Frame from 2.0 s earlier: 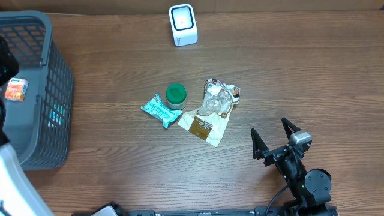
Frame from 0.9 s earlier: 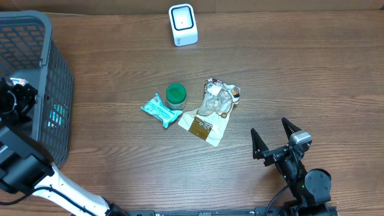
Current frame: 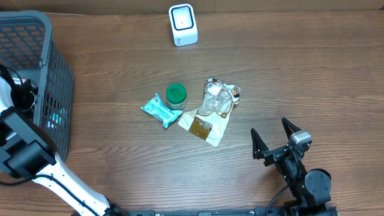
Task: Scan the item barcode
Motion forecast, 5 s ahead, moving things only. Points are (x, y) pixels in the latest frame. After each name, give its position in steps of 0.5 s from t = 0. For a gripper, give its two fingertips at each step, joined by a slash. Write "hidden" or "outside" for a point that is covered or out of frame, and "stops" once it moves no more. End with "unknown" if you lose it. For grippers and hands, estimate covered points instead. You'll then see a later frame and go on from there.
small teal tissue pack: (56, 118) (56, 118) (29, 111) (48, 100) (105, 105) (135, 126) (143, 130) stops
robot's left gripper: (53, 116)/(60, 109) (61, 110)/(61, 110) (30, 100)/(30, 100) (1, 61)/(1, 61) (106, 82)/(106, 82) (129, 116)/(140, 113) (114, 79)/(135, 73) outside/(20, 14) outside/(13, 60) (0, 93)/(26, 84) (9, 89)/(31, 84)

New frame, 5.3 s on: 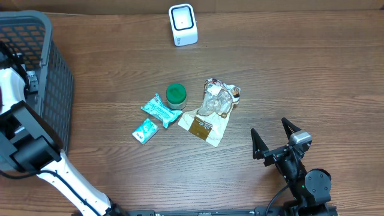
small orange tissue pack: hidden hidden (18, 92) (18, 92) (18, 92) (19, 95) (20, 97) (77, 46) (123, 81) (165, 124) (177, 134)
robot's left gripper: (15, 93)/(32, 89) (21, 93)/(21, 93) (14, 88)/(14, 88) outside (8, 94)/(23, 88) (21, 97)/(21, 97) (17, 98)/(17, 98) (13, 38)/(13, 38) (137, 88)/(138, 88) (165, 125)/(165, 125) (165, 124)/(176, 124)

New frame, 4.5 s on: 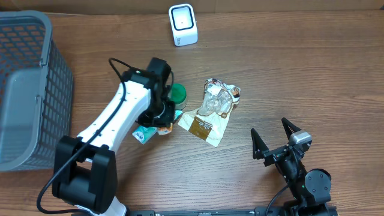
small orange tissue pack: (165, 124) (177, 134) stops
robot's left gripper: (165, 125)/(165, 125) (165, 124)/(176, 124) (159, 80)/(159, 80) (158, 81)/(158, 81) (155, 83)/(163, 80) (159, 79)/(160, 79) (146, 84)/(175, 72) (157, 78)/(158, 78) (152, 75)/(152, 75) (106, 72)/(106, 72) (93, 77)/(93, 77)

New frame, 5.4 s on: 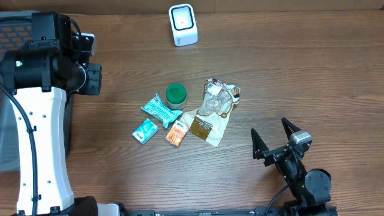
small orange tissue pack: (177, 134) (177, 134) (177, 134) (177, 134) (177, 134) (177, 134) (177, 134) (177, 134) (174, 135) (169, 141) (165, 147)
robot's left gripper: (85, 82)/(94, 83) (70, 82)/(108, 83) stops
robot's right gripper: (253, 130)/(282, 119) (252, 131)/(279, 122) (264, 137)/(293, 130) (249, 121)/(276, 118) (232, 119)/(250, 120) (229, 111)/(243, 115) (225, 111)/(236, 115) (210, 107)/(218, 112) (206, 113)/(207, 113) (212, 112)/(212, 112) (210, 127)/(210, 127)

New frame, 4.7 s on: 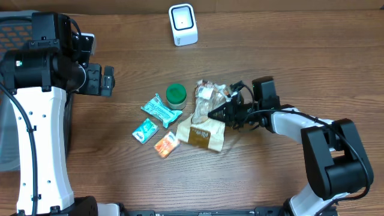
beige and brown snack pouch: (206, 116) (211, 119) (205, 89) (199, 65) hidden (209, 5) (209, 12) (210, 15) (211, 20) (211, 24) (205, 23)
robot's right gripper: (209, 116)/(209, 116) (213, 120)/(213, 120) (209, 92)/(209, 92) (205, 67)/(205, 67) (203, 34)/(203, 34) (207, 0)/(207, 0) (207, 14)/(207, 14) (210, 18)/(210, 18) (211, 20)/(211, 20) (213, 26)/(213, 26) (204, 27)/(204, 27)

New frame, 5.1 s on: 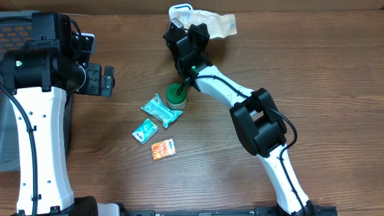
beige and brown snack pouch: (203, 23) hidden (283, 56) (283, 87) (279, 101) (276, 103) stops
jar with green lid: (176, 96) (176, 96) (176, 96) (176, 96) (176, 96) (176, 96) (176, 96) (176, 96) (177, 96) (180, 95) (189, 94)
robot's right gripper: (206, 27)/(206, 27) (231, 12)/(231, 12) (289, 62)/(289, 62) (288, 88)/(288, 88) (278, 101)/(293, 115) (276, 86)/(295, 96) (187, 93)/(212, 79) (176, 103)/(197, 85) (165, 98)/(184, 84) (172, 98)/(185, 90) (186, 91)/(202, 94)

